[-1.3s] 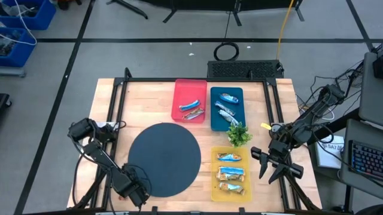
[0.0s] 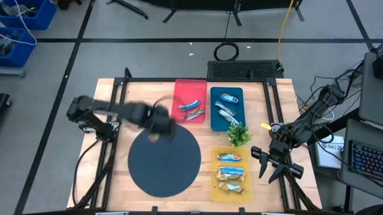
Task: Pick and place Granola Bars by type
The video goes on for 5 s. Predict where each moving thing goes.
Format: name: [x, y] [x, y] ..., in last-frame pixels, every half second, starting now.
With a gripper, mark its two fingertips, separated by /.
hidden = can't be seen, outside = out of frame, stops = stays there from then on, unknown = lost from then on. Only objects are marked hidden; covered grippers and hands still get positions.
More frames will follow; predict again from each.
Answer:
brown and silver granola bar: [154, 137] [172, 107] [190, 97] [192, 98] stops
robot's left gripper: [160, 130]/[160, 130] [175, 95]/[175, 95] [187, 95]/[188, 96] [188, 93]/[190, 97] [187, 98]/[189, 105] [183, 116]/[180, 127] [189, 141]/[185, 151] [171, 139]/[167, 147] [153, 145]/[148, 152] [148, 137]/[142, 145] [149, 138]/[143, 146]
robot's right gripper: [267, 182]/[260, 178] [260, 174]/[253, 170] [252, 164]/[247, 158] [253, 162]/[248, 156] [260, 170]/[254, 163] [271, 185]/[264, 179] [269, 179]/[262, 174] [270, 179]/[263, 174] [272, 177]/[265, 171] [276, 170]/[269, 164] [257, 156]/[252, 151]

